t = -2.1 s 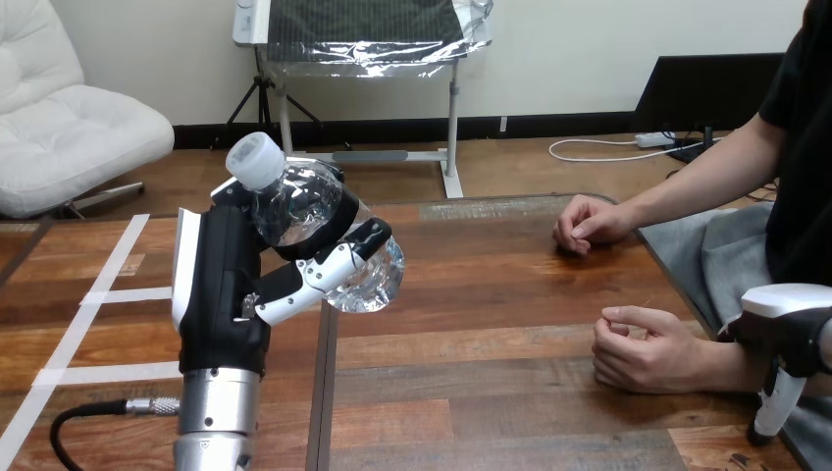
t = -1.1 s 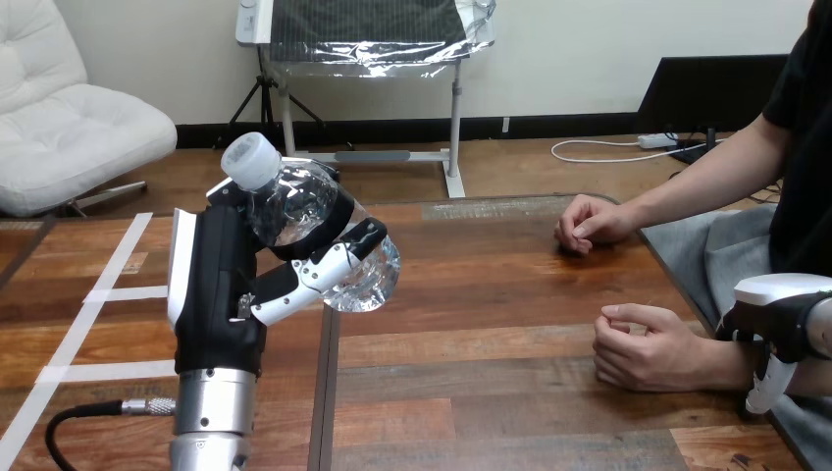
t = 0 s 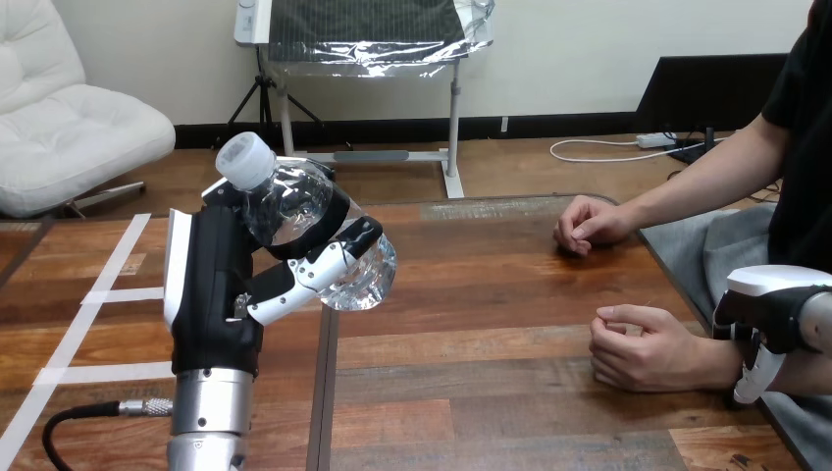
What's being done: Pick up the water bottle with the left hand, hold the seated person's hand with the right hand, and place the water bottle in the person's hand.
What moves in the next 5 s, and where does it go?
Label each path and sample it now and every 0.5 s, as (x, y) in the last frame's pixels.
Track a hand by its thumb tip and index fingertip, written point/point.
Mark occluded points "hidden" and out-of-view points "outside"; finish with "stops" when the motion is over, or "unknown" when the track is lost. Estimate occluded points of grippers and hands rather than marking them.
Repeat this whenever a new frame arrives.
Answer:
left robot hand: (376, 226)/(329, 170) (376, 226)/(330, 170) (377, 226)/(330, 170) (375, 226)/(328, 170) (373, 225)/(326, 169) (373, 225)/(326, 169) (371, 225)/(324, 170) (369, 225)/(323, 170) (371, 227)/(325, 174) (372, 230)/(328, 179) (386, 231)/(342, 182)
right robot hand: (737, 402)/(716, 321) (736, 402)/(716, 321) (736, 402)/(716, 321) (737, 403)/(717, 321) (735, 404)/(717, 318) (730, 401)/(715, 314) (723, 393)/(708, 312) (715, 385)/(701, 309) (709, 377)/(702, 302) (703, 369)/(706, 293) (700, 364)/(707, 287)
human hand on the right: (599, 311)/(599, 329) (597, 309)/(599, 326) (596, 307)/(598, 324) (598, 304)/(599, 322) (596, 296)/(599, 313) (595, 286)/(596, 305) (594, 288)/(595, 305) (593, 289)/(594, 306) (595, 279)/(596, 296) (598, 268)/(598, 283) (601, 257)/(599, 273)

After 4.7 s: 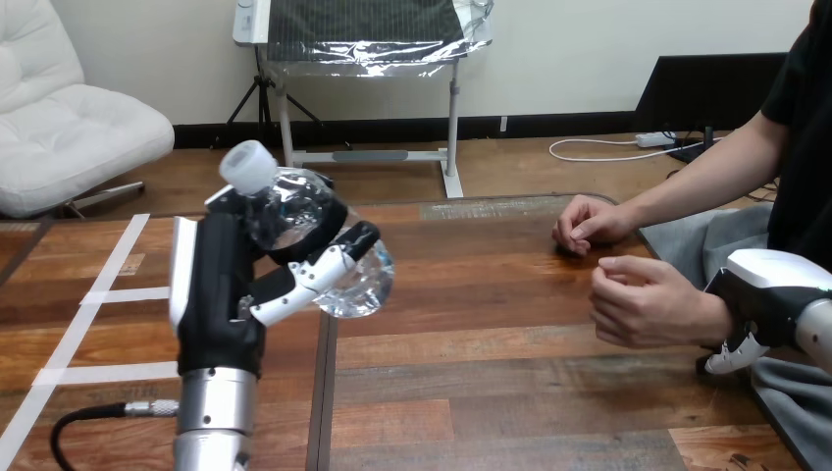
clear plastic water bottle: (312, 234) (334, 232) (352, 213) (382, 196) (417, 189) (445, 199) (461, 207) (471, 212) stops
left robot hand: (373, 232)/(329, 181) (394, 231)/(351, 181) (414, 216)/(369, 166) (447, 202)/(399, 150) (482, 198)/(431, 143) (509, 211)/(461, 151) (524, 221)/(480, 159) (534, 228)/(492, 165) (539, 227)/(496, 165) stops
right robot hand: (701, 366)/(707, 290) (699, 363)/(706, 286) (697, 357)/(705, 278) (694, 349)/(701, 267) (690, 342)/(696, 257) (681, 334)/(686, 247) (665, 323)/(667, 230) (641, 312)/(638, 215) (611, 309)/(604, 208) (598, 308)/(587, 206) (598, 309)/(586, 206)
human hand on the right: (599, 263)/(599, 278) (602, 253)/(599, 270) (603, 241)/(599, 258) (598, 229)/(596, 245) (593, 219)/(590, 235) (578, 228)/(569, 247) (553, 232)/(546, 273) (532, 216)/(519, 290) (517, 211)/(472, 295) (507, 211)/(444, 284) (510, 213)/(446, 282)

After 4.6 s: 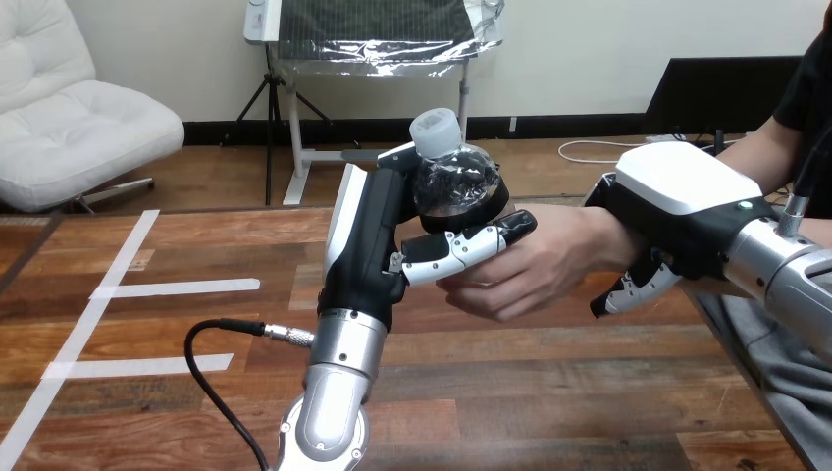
clear plastic water bottle: (467, 208) (472, 210) (479, 213) (488, 216) (505, 225) (527, 234) (535, 231) (534, 228) (527, 228) (529, 231) (553, 239)
left robot hand: (530, 219)/(490, 161) (538, 221)/(497, 163) (545, 225)/(504, 166) (553, 232)/(516, 168) (571, 247)/(531, 167) (594, 257)/(534, 148) (596, 240)/(515, 122) (588, 229)/(509, 114) (584, 228)/(505, 113) (558, 228)/(482, 111) (471, 235)/(401, 114)
right robot hand: (597, 308)/(585, 206) (598, 309)/(586, 206) (601, 310)/(587, 207) (608, 311)/(590, 205) (612, 311)/(582, 209) (614, 316)/(568, 205) (616, 327)/(568, 188) (614, 333)/(566, 188) (610, 332)/(562, 186) (590, 326)/(556, 175) (546, 291)/(547, 147)
human hand on the right: (506, 211)/(439, 281) (511, 213)/(447, 282) (517, 215)/(455, 284) (524, 216)/(463, 286) (539, 225)/(478, 292) (561, 236)/(498, 297) (571, 236)/(504, 293) (569, 236)/(502, 289) (563, 238)/(498, 289) (565, 241)/(503, 287) (584, 251)/(525, 285)

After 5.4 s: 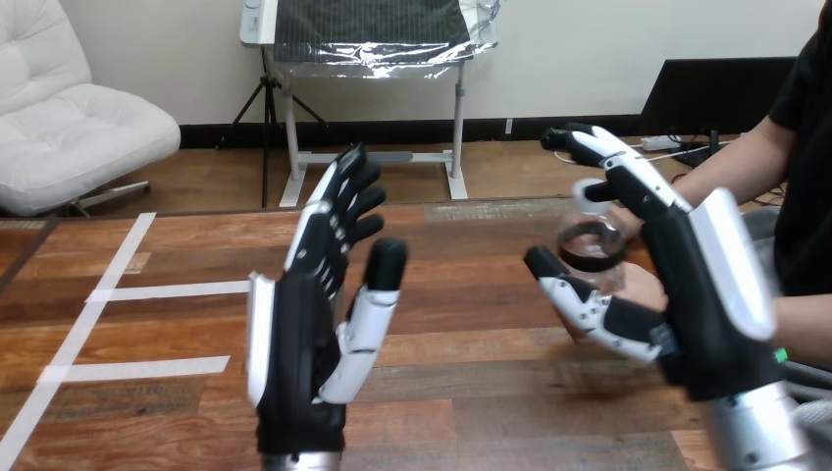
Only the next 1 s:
clear plastic water bottle: (591, 248) (610, 259) (629, 269)
left robot hand: (391, 245)/(360, 148) (383, 246)/(360, 145) (374, 247)/(360, 141)
right robot hand: (533, 255)/(545, 138) (523, 265)/(527, 157) (513, 276)/(509, 176)
human hand on the right: (620, 267)/(559, 302) (638, 272)/(573, 307) (656, 278)/(587, 313)

